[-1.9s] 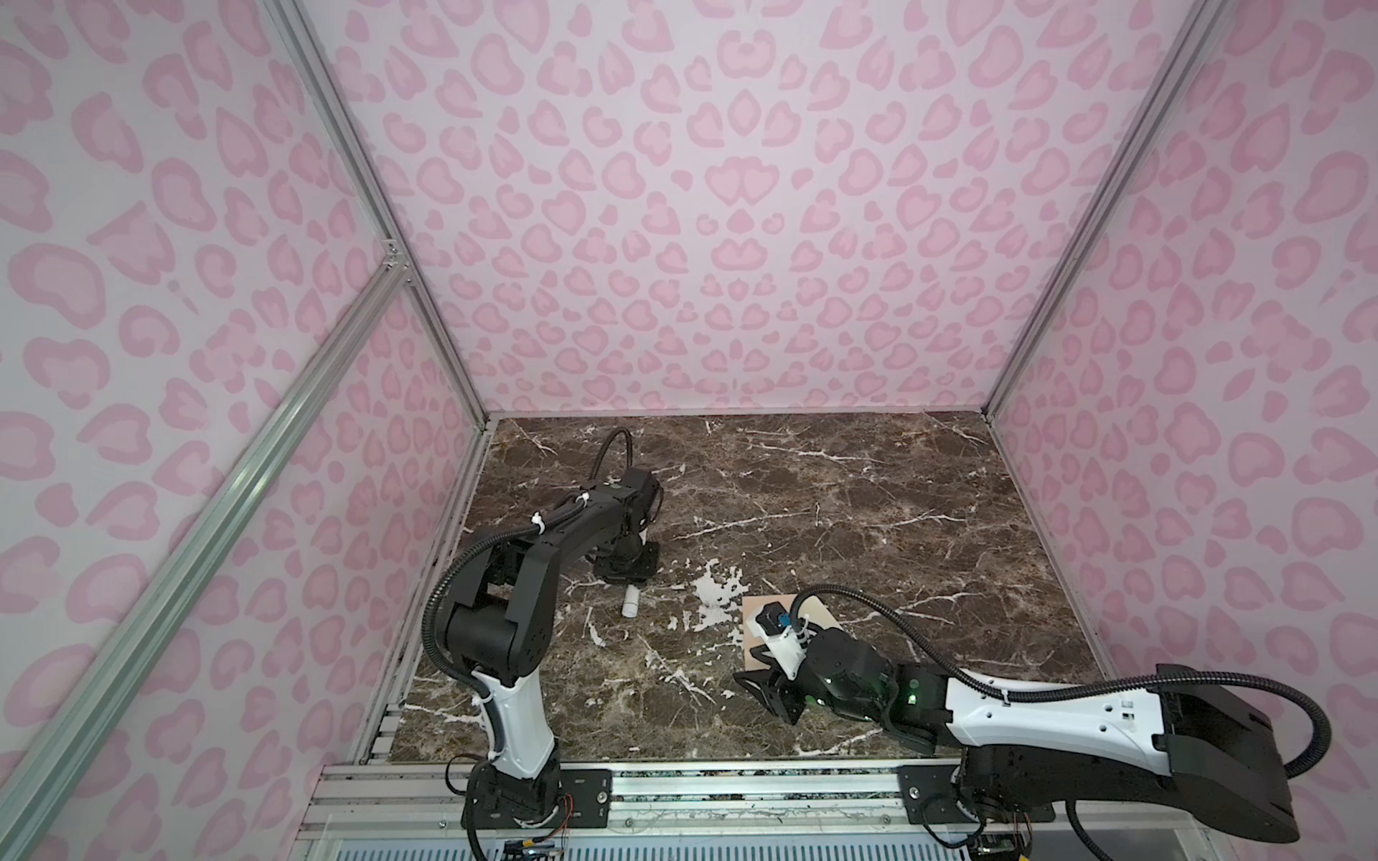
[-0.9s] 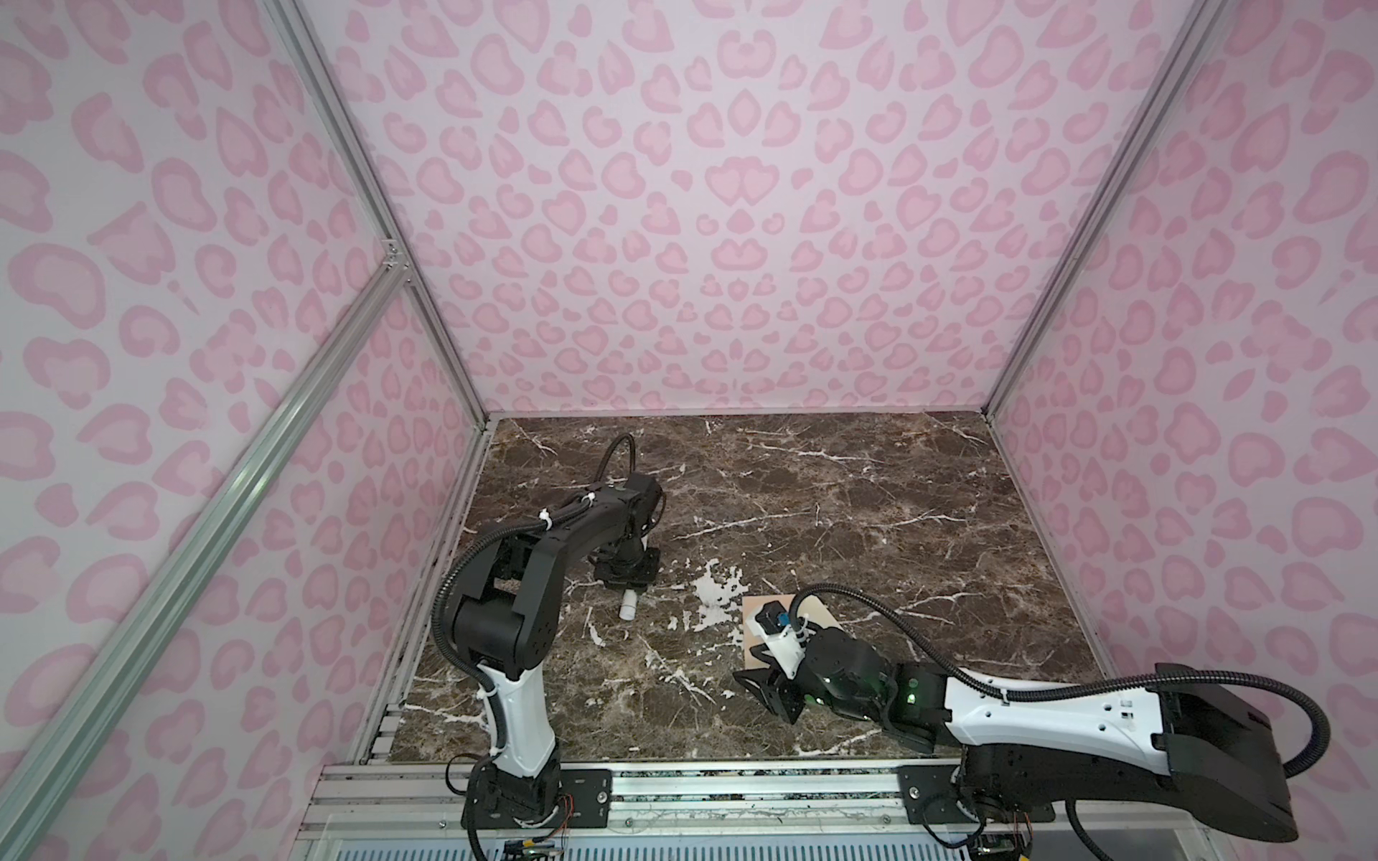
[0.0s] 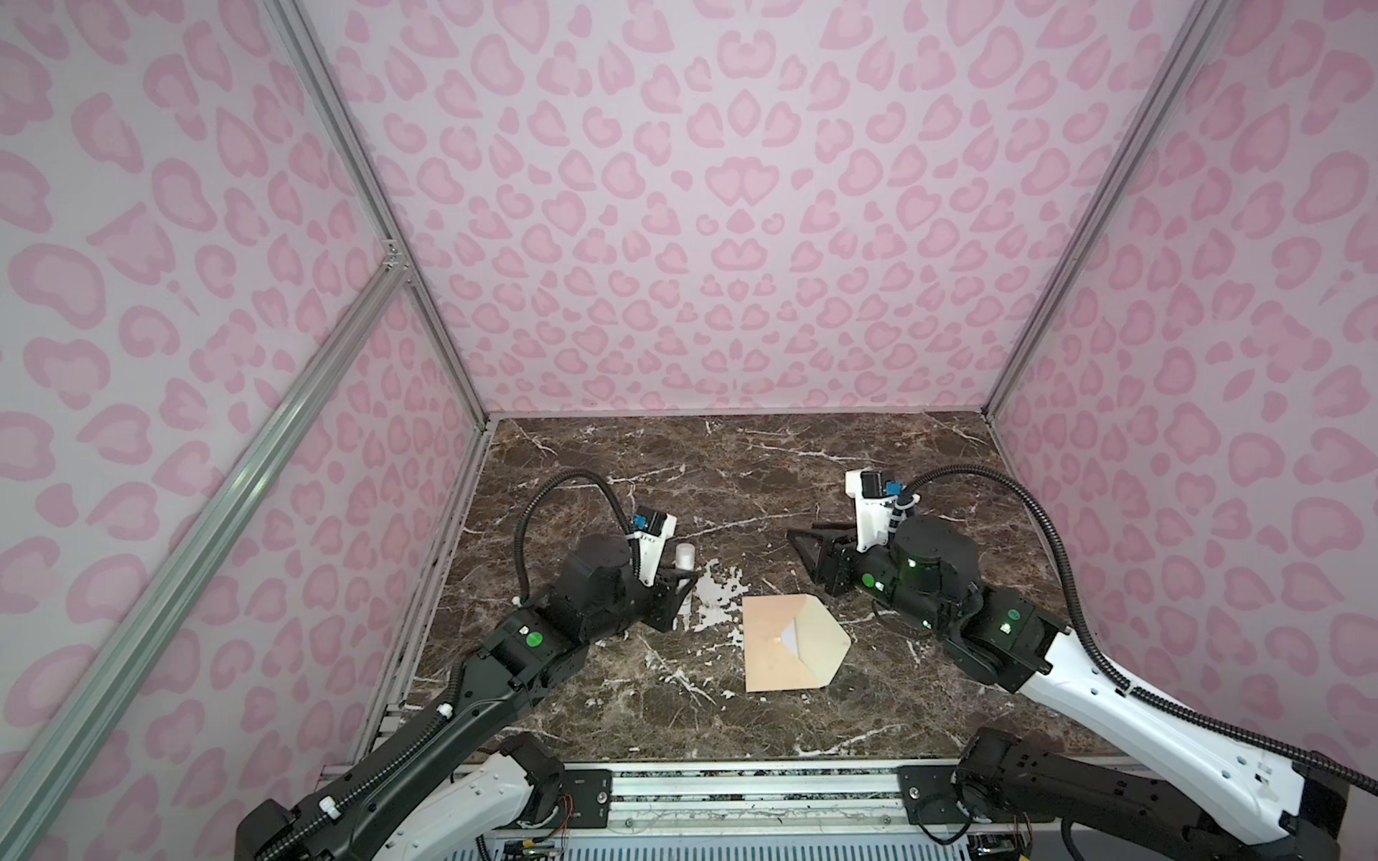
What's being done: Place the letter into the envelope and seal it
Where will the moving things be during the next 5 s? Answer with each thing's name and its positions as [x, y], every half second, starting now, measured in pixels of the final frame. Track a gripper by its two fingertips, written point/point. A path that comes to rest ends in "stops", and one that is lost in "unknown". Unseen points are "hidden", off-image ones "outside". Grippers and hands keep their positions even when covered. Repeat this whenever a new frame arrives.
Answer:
white glue stick: [685, 581] [732, 591] [751, 597] [757, 598] [760, 597] [758, 598] [751, 597] [747, 599] [741, 603] stops
clear glue stick cap: [685, 553] [737, 567] [758, 574] [763, 573] [766, 569] [770, 560] [809, 544] [852, 561] hidden hidden hidden
robot's left gripper: [684, 570]/[697, 575] [743, 583]/[755, 593] [758, 583]/[769, 593] [762, 585]/[773, 595] [764, 584]/[775, 594] [761, 589]/[772, 599] [753, 588]/[764, 598] [750, 589]/[762, 600] [743, 597]/[754, 608] stops
robot's right gripper: [788, 532]/[811, 526] [756, 564]/[778, 556] [751, 576]/[775, 567] [757, 567]/[771, 563] [760, 565]/[771, 562] [764, 555]/[775, 553] [796, 535]/[807, 534] [877, 544]/[889, 546] [859, 555]/[870, 557] [847, 560]/[858, 561] [843, 568]/[861, 569]

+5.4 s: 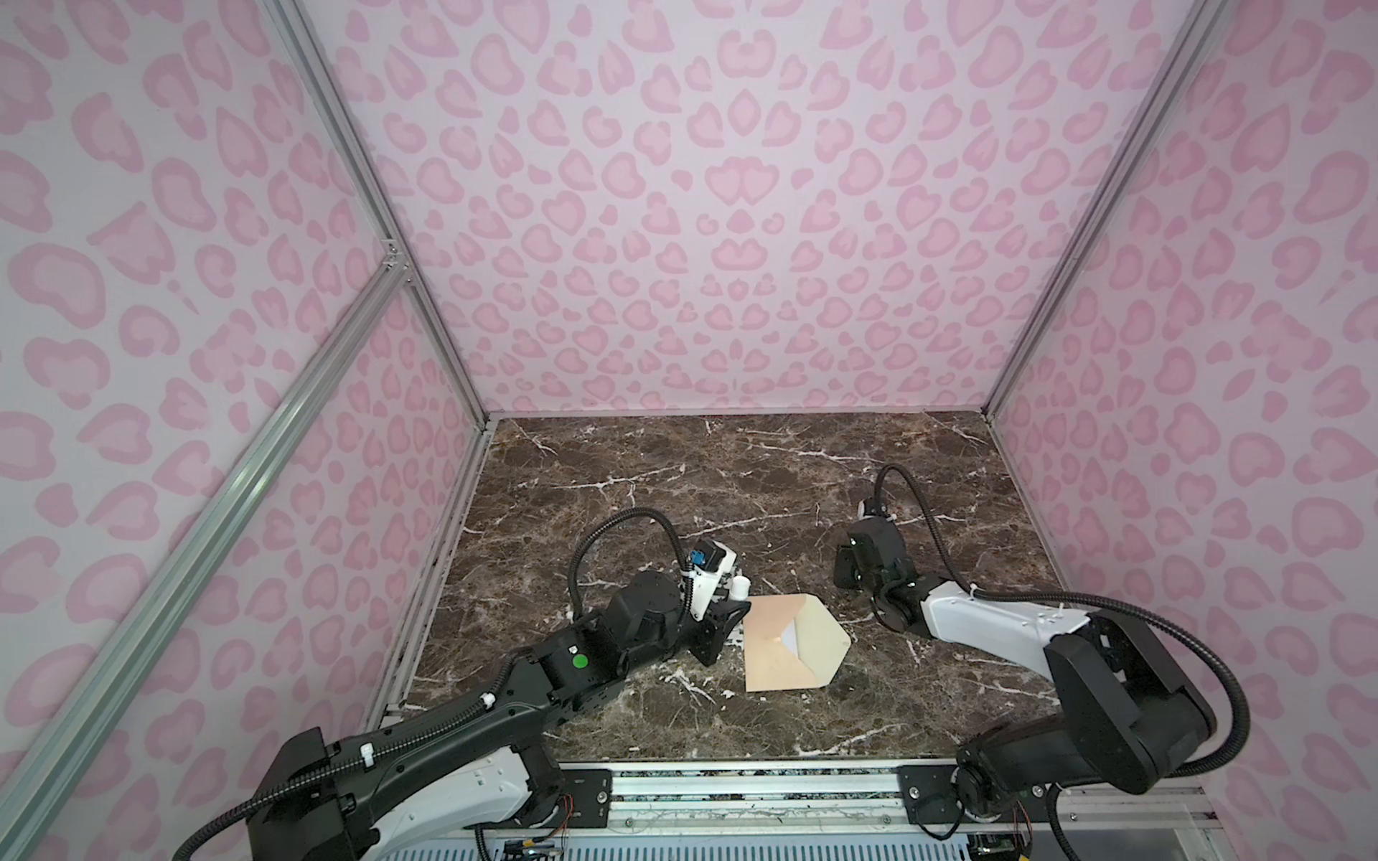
white glue stick: [734, 603] [732, 575] [755, 556] [767, 547] stops
robot's left gripper: [737, 595]/[749, 605] [732, 562]/[746, 570] [766, 539]/[779, 547] [766, 534]/[779, 542] [768, 537]/[781, 545] [768, 538]/[782, 546] [777, 557]/[786, 569] [781, 580]/[787, 593] [757, 529]/[771, 536] stops
robot's right gripper: [838, 553]/[865, 555] [788, 607]/[812, 587] [759, 618]/[787, 590] [757, 584]/[784, 565] [758, 574]/[776, 561] [763, 571]/[775, 562] [771, 596]/[780, 584] [773, 628]/[788, 594] [779, 612]/[805, 581] [762, 576]/[788, 553] [763, 562]/[778, 551]

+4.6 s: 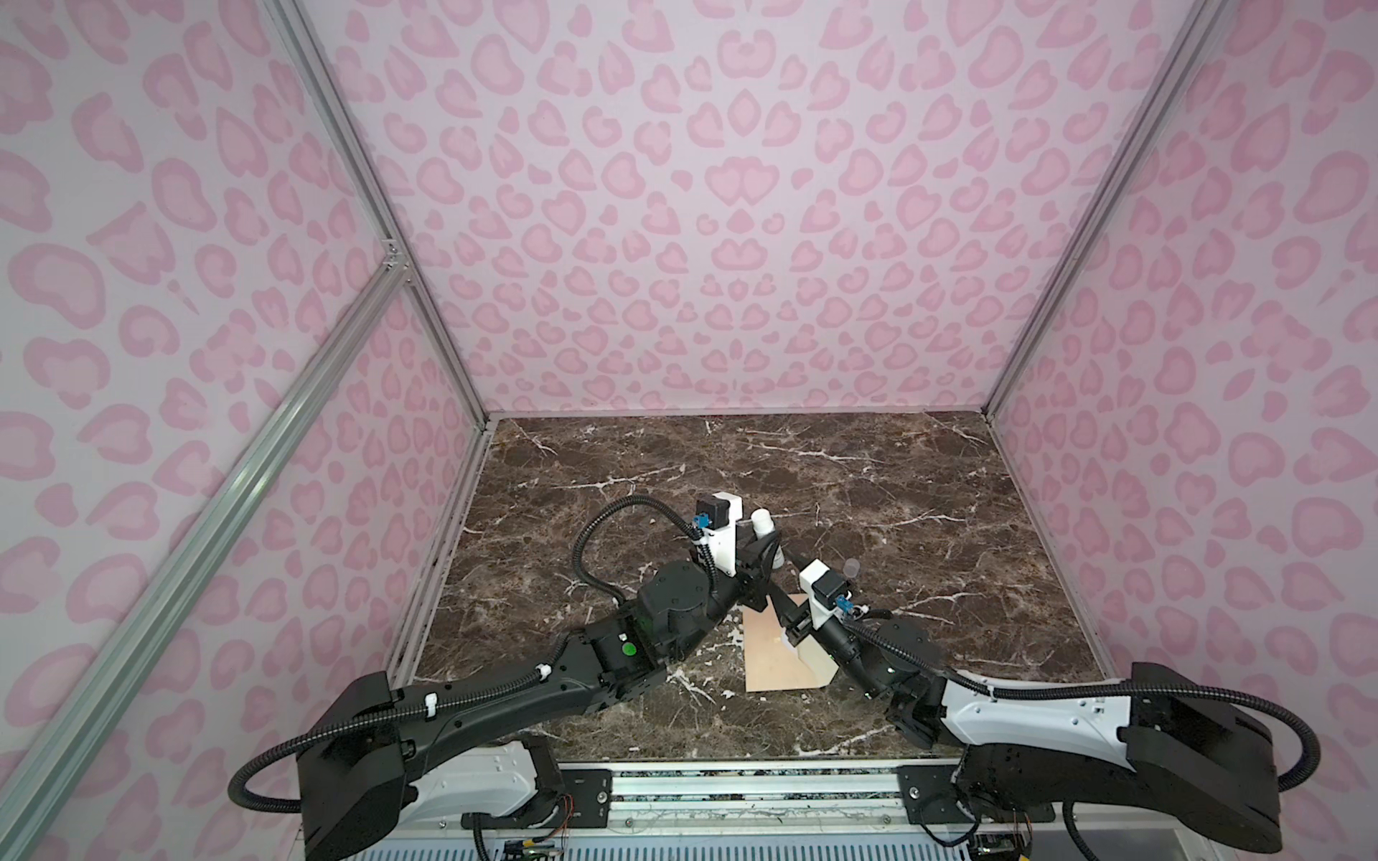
white glue stick: [769, 538] [769, 538] [773, 538] [772, 576] [753, 568] [749, 541] [749, 534] [749, 533] [748, 546] [738, 586] [714, 564]
robot's left gripper: [765, 526]/[780, 532] [766, 526]/[781, 532] [775, 527]/[789, 534] [778, 576]/[785, 590] [757, 555]/[767, 567] [748, 527]/[762, 533] [748, 522]/[762, 527] [748, 521]/[762, 526] [748, 527]/[760, 535] [742, 583]/[749, 597] [714, 551]/[725, 559]
robot's right gripper: [760, 570]/[784, 551] [765, 560]/[778, 551] [770, 563]/[780, 553] [767, 615]/[771, 602] [770, 634]/[785, 597] [754, 595]/[779, 569] [745, 569]/[765, 551] [750, 557]/[760, 549] [753, 564]/[763, 555] [755, 618]/[758, 606] [768, 638]/[785, 604]

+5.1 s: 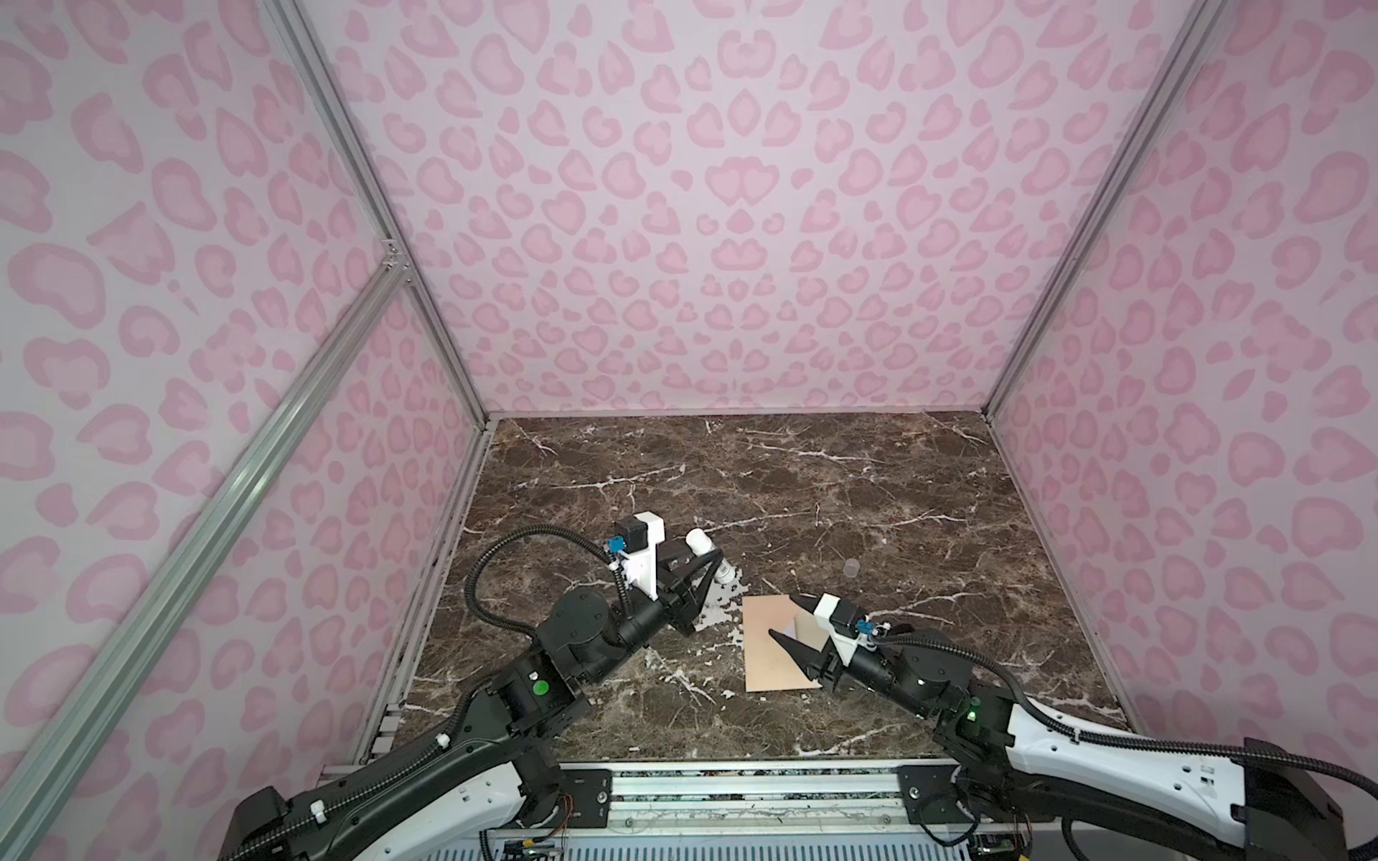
white glue stick: [710, 560] [743, 534] [754, 532] [761, 532] [764, 533] [769, 549] [775, 568] [773, 592] [747, 553] [741, 540] [743, 540]
robot's left gripper: [709, 545]/[721, 552] [741, 524]/[754, 528] [754, 521]/[767, 526] [758, 521]/[772, 525] [761, 524]/[774, 529] [769, 527]/[781, 532] [781, 562]/[790, 572] [776, 580]/[785, 591] [736, 528]/[750, 533] stops
robot's right gripper: [770, 631]/[789, 599] [751, 591]/[779, 565] [751, 563]/[780, 545] [755, 554]/[777, 541] [761, 553]/[773, 546] [767, 557]/[779, 549] [769, 599]/[776, 588] [771, 626]/[782, 600] [758, 619]/[782, 589] [736, 581]/[764, 556] [738, 566]/[755, 552]

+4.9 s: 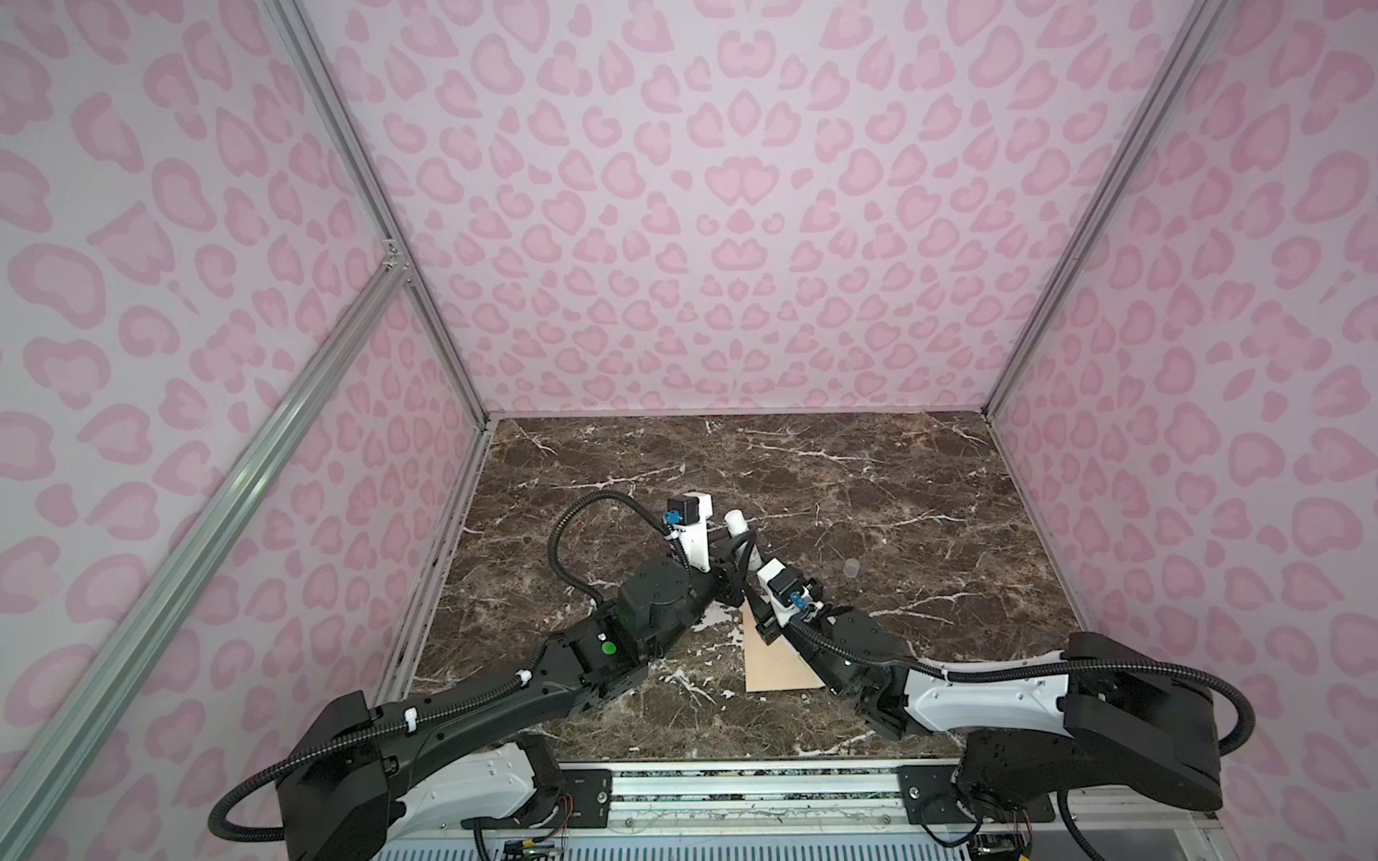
white glue stick: [743, 540] [743, 538] [741, 543] [747, 545] [754, 542] [757, 549] [755, 566] [746, 565] [738, 564] [746, 552] [753, 543]
robot's left gripper: [741, 530]/[755, 533] [742, 529]/[755, 532] [743, 530]/[756, 535] [746, 536]/[759, 541] [754, 530]/[767, 535] [756, 535]/[768, 541] [765, 569]/[773, 580] [767, 580]/[775, 591] [735, 555]/[746, 558] [745, 542]/[753, 540] [755, 537]/[762, 536]
robot's right gripper: [736, 570]/[757, 553] [746, 559]/[753, 554] [737, 587]/[750, 571] [740, 587]/[763, 563] [749, 563]/[761, 554] [751, 569]/[761, 559] [753, 607]/[757, 595] [755, 621]/[757, 607] [775, 624]/[800, 589] [756, 594]/[787, 560] [741, 573]/[770, 547]

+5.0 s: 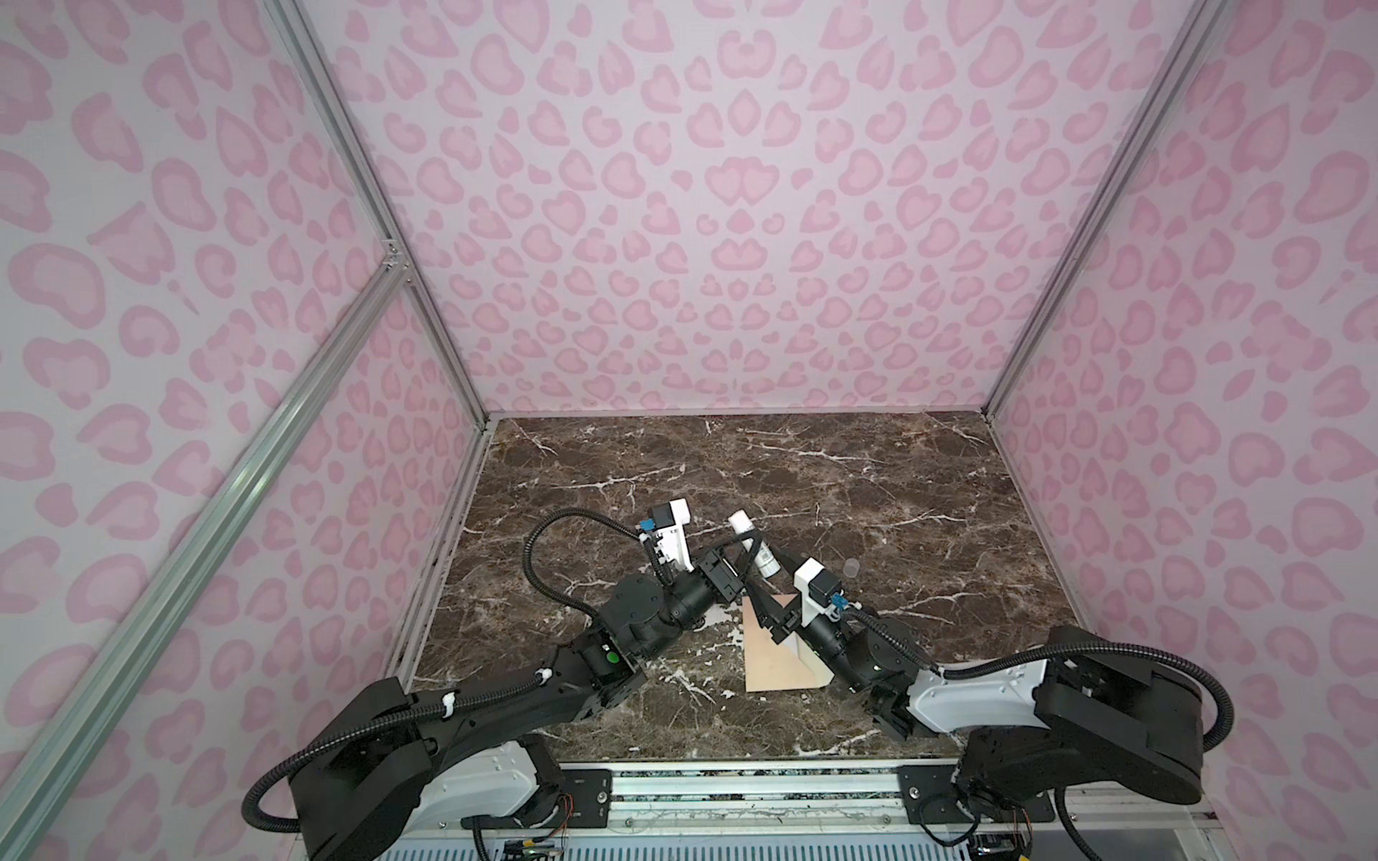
white glue stick: [754, 542] [754, 545] [759, 545] [762, 543] [763, 537] [780, 553] [796, 568] [799, 592] [793, 607] [785, 611] [781, 612]
robot's left gripper: [755, 537]/[762, 535] [754, 536]/[760, 534] [761, 537]/[767, 536] [766, 535]/[772, 534] [763, 531]/[769, 529] [726, 533]/[750, 532] [691, 569]/[723, 568] [737, 626]/[738, 626] [761, 626]/[761, 626] stops
robot's right gripper: [741, 572]/[769, 547] [745, 567]/[775, 542] [746, 572]/[773, 545] [754, 549]/[770, 536] [757, 538]/[765, 532] [790, 527]/[800, 522] [796, 548]/[806, 544] [795, 603]/[805, 599] [787, 617]/[797, 614] [783, 625]/[793, 622] [777, 628]/[787, 624]

